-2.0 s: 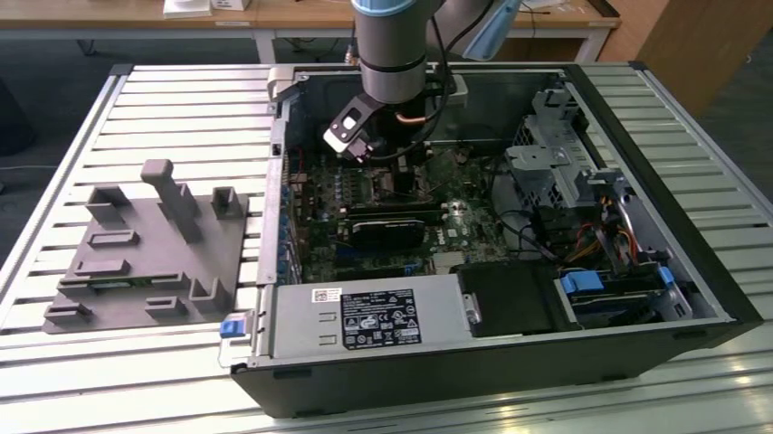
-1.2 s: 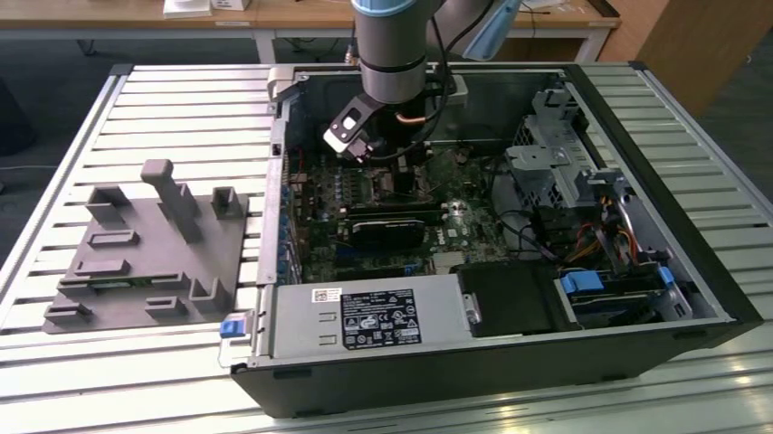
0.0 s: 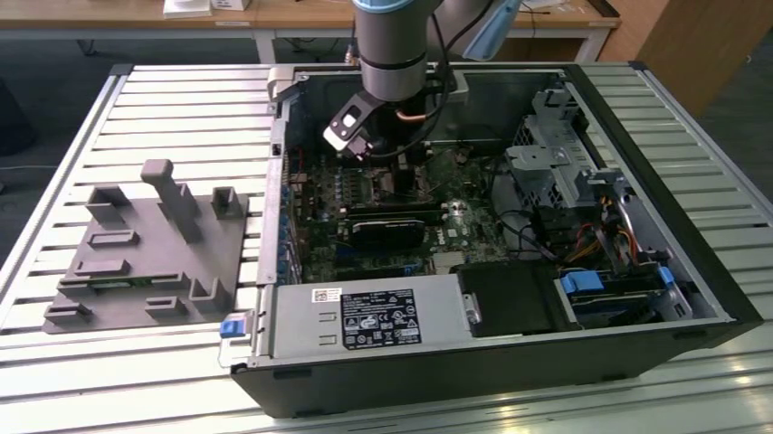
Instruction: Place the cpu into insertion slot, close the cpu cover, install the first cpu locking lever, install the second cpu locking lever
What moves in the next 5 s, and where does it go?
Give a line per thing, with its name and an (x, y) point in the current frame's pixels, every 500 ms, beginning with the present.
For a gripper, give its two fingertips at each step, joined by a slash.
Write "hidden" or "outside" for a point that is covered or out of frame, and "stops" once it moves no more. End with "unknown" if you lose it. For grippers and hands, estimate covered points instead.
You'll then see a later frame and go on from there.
gripper: (402, 203)/(397, 178) (402, 199)/(398, 175) (402, 193)/(399, 179) (400, 187)/(399, 182) (399, 184)/(399, 184) (398, 184)/(398, 184) (398, 184)/(398, 184) (398, 183)/(398, 182) (399, 181)/(399, 181) stops

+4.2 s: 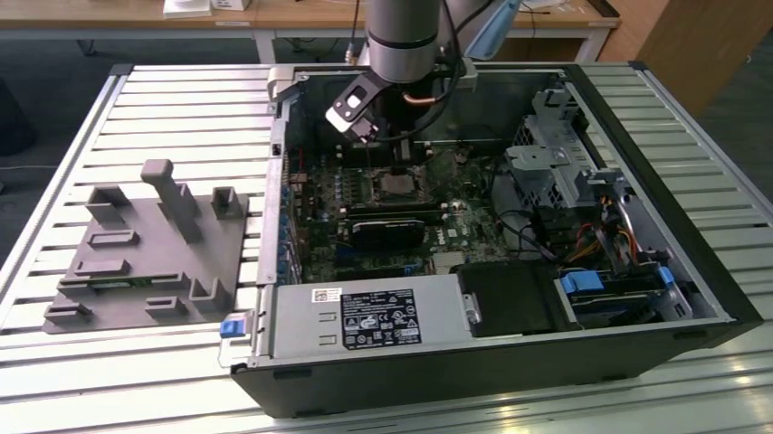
gripper: (399, 180)/(399, 180) (399, 178)/(399, 178) (400, 173)/(399, 173) (401, 164)/(400, 164) (401, 160)/(401, 160) (402, 162)/(402, 162) (404, 159)/(404, 158) (411, 158)/(411, 158) stops

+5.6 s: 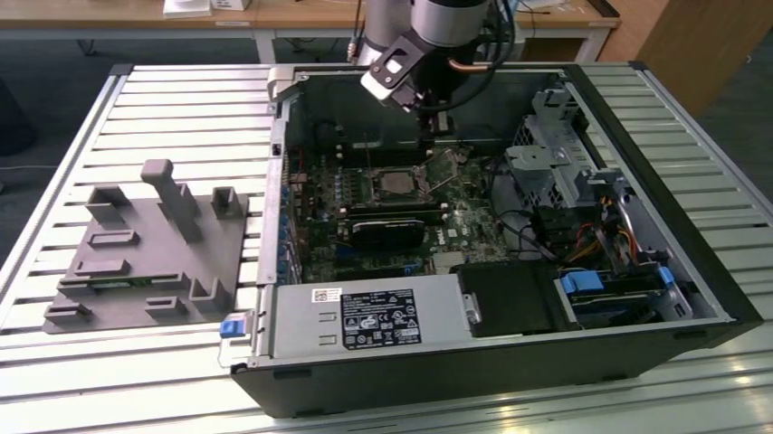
gripper: (424, 155)/(424, 155) (425, 156)/(425, 156) (432, 156)/(432, 156) (438, 157)/(438, 156) (440, 160)/(439, 160) (445, 161)/(445, 161) (453, 161)/(452, 161) (456, 161)/(456, 161) (458, 161)/(458, 161) stops

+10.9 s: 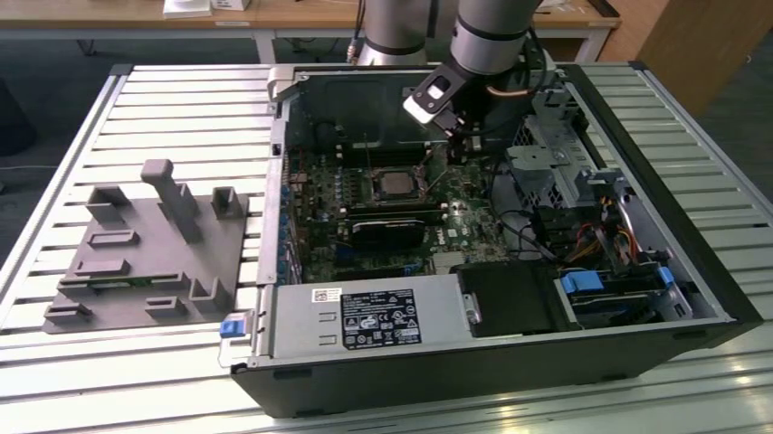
metal CPU socket cover: (435, 166) (434, 166) (434, 166) (433, 166) (432, 165) (430, 164) (428, 164) (426, 163) (424, 163) stops
gripper: (451, 169)/(451, 169) (450, 169)/(450, 169) (449, 169)/(449, 169) (448, 169)/(448, 169) (447, 170)/(447, 169) (443, 170)/(443, 170) (440, 170)/(440, 170) (437, 170)/(437, 170) (434, 171)/(434, 170) (430, 171)/(430, 171) (427, 172)/(427, 172)

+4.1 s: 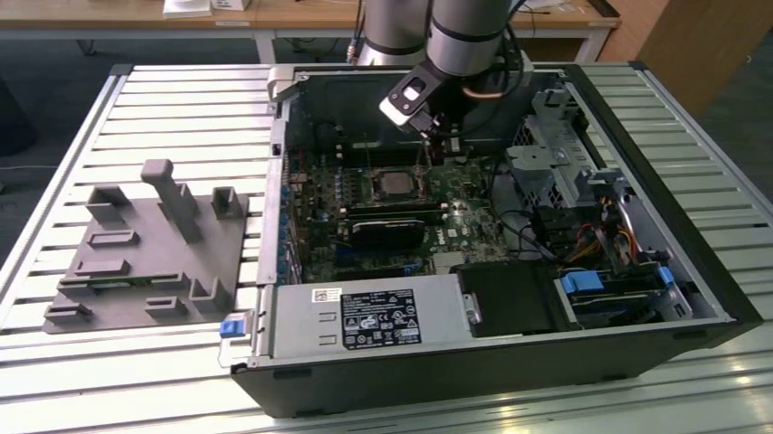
metal CPU socket cover: (423, 163) (420, 163) (418, 163) (417, 163) (411, 164) (408, 165) (405, 167) (402, 169) (399, 173) stops
gripper: (433, 171)/(433, 170) (430, 172)/(430, 171) (427, 172)/(427, 172) (425, 175)/(425, 174) (413, 177)/(413, 176) (408, 179)/(408, 179) (404, 182)/(403, 181) (395, 183)/(395, 183) (389, 184)/(389, 184) stops

